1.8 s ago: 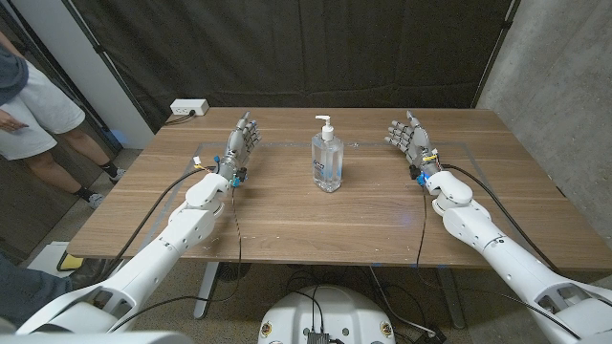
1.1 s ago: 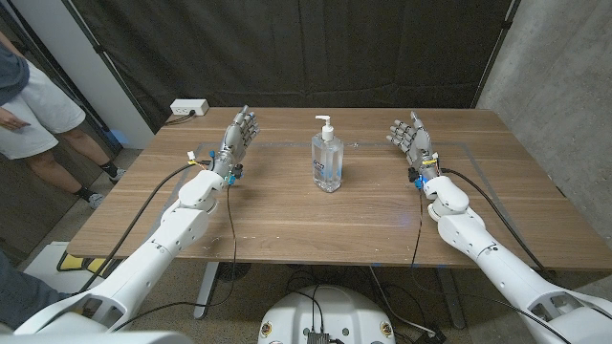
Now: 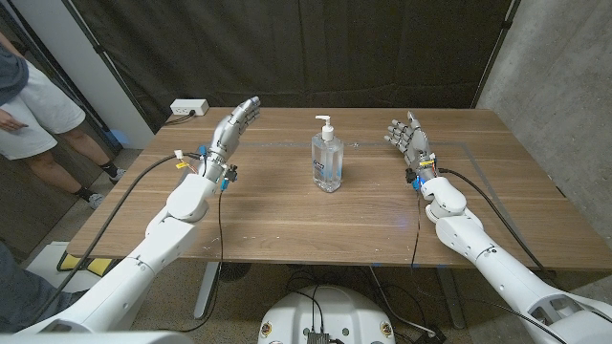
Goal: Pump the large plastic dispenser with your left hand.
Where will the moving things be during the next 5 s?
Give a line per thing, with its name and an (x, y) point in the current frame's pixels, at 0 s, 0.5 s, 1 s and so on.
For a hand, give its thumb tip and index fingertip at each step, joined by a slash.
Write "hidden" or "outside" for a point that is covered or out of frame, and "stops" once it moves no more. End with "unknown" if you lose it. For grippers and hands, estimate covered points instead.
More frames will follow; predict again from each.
left robot hand: (255, 101)/(256, 97) (259, 107)/(261, 96) (276, 117)/(275, 97) (300, 126)/(296, 97) (316, 123)/(313, 99) (324, 120)/(317, 102) (331, 118)/(321, 104) (336, 117)/(324, 107) (339, 118)/(325, 111) (340, 120)/(326, 115) (342, 122)/(327, 118)
right robot hand: (409, 112)/(393, 121) (410, 112)/(394, 121) (412, 112)/(396, 121) (416, 113)/(399, 122) (423, 116)/(404, 125) (424, 120)/(406, 130) (424, 126)/(406, 136) (424, 132)/(407, 142) stops

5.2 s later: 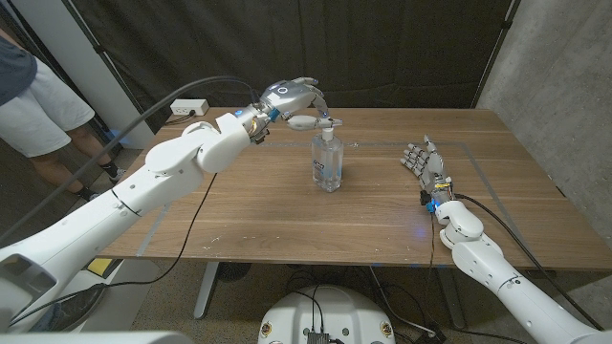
left robot hand: (342, 122)/(327, 118) (342, 125)/(328, 121) (343, 127)/(330, 122) (344, 129)/(331, 124) (344, 131)/(332, 126) (344, 133)/(332, 129) (344, 132)/(332, 128) (344, 130)/(332, 124) (344, 123)/(332, 114) (337, 110)/(328, 97) (311, 92)/(306, 77)

